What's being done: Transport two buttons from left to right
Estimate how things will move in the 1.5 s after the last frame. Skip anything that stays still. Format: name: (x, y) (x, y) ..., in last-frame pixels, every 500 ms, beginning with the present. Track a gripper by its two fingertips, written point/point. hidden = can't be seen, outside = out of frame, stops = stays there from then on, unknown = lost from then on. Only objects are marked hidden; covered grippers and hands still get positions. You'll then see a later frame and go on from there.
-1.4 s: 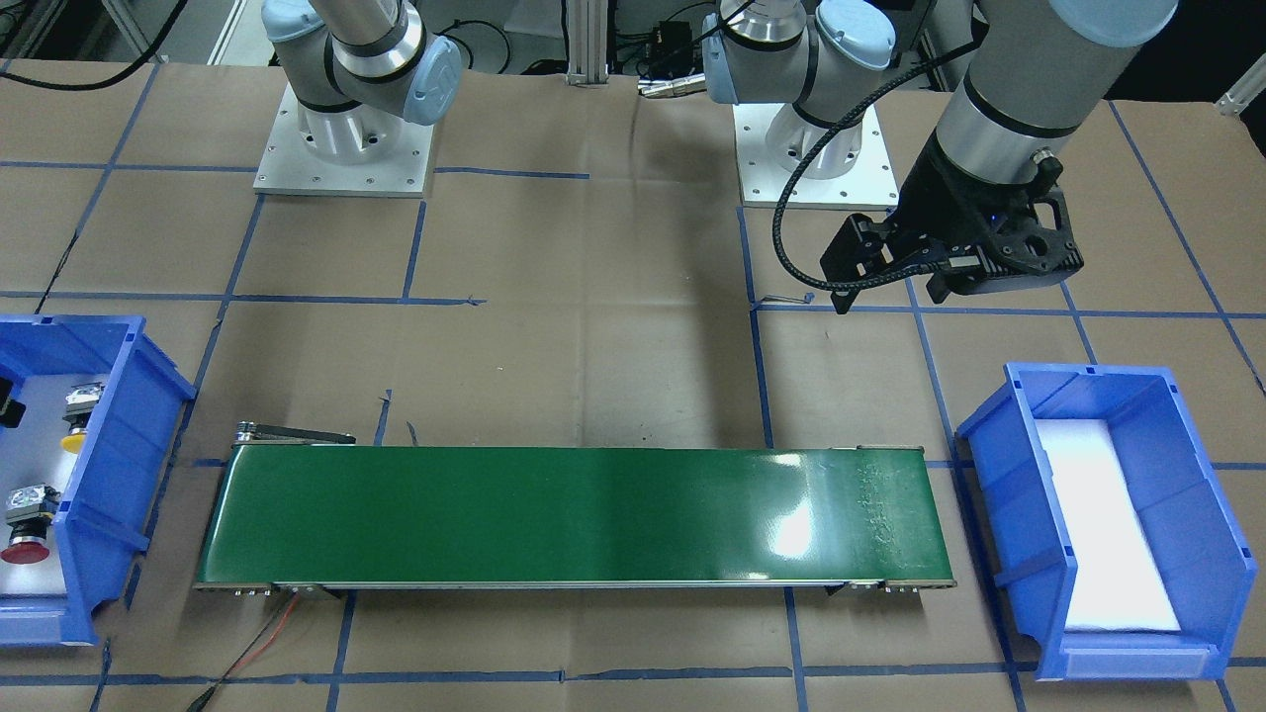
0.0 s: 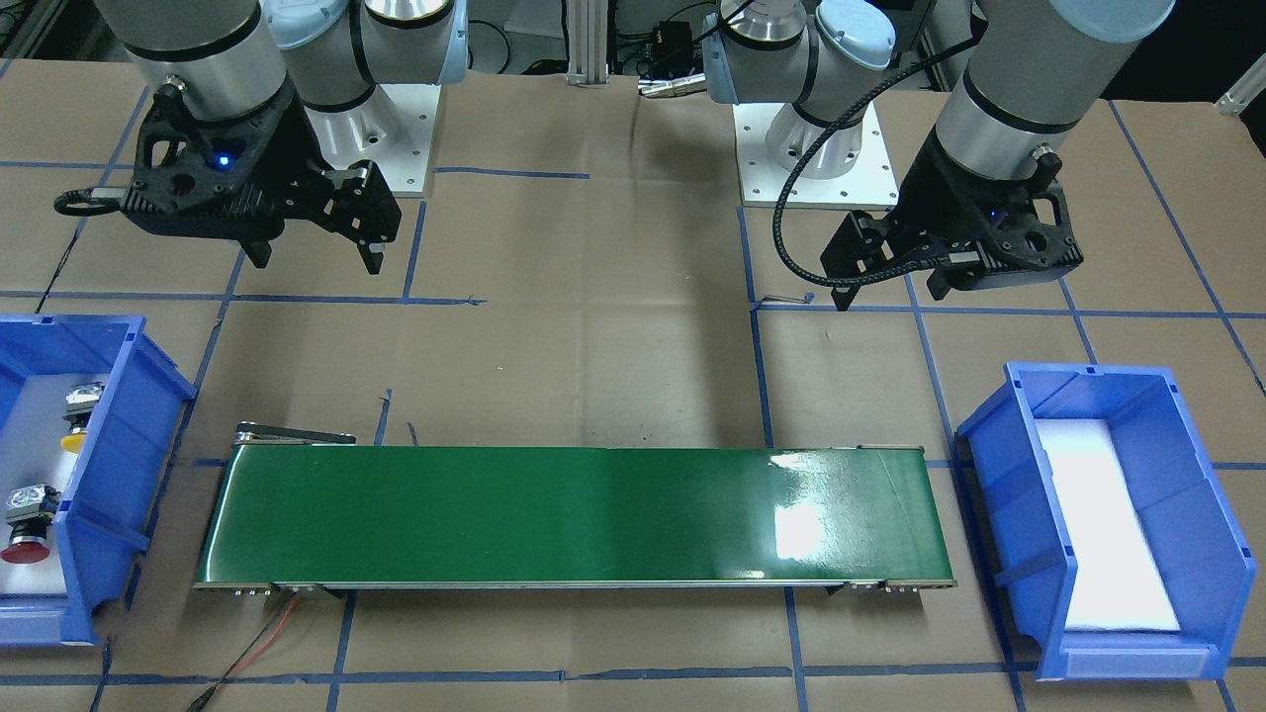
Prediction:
robot's right gripper: (375, 269)/(273, 263) (376, 233)/(275, 231) stops

